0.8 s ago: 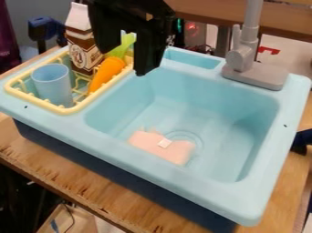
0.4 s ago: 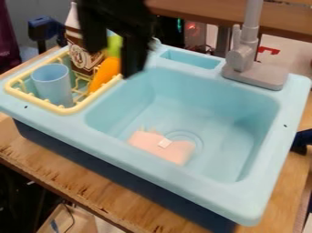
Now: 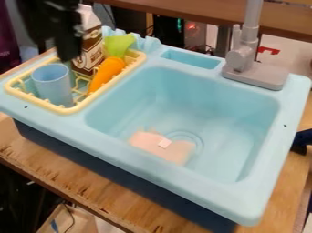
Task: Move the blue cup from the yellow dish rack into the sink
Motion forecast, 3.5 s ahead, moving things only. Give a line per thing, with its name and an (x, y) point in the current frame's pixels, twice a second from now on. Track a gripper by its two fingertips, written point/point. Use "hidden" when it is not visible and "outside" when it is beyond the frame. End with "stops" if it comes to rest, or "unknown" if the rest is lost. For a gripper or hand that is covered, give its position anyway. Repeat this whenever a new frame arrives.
blue plastic cup: (53, 85) (53, 85) (53, 86) (54, 86) (73, 47) (104, 19) (130, 52) (148, 87)
black robot gripper: (41, 43)/(67, 61) (46, 58)/(70, 75) (51, 74)/(73, 89) (57, 88)/(73, 99) (76, 39)/(85, 48) (107, 4)/(114, 12) (134, 39)/(140, 47) (153, 78)/(158, 86)

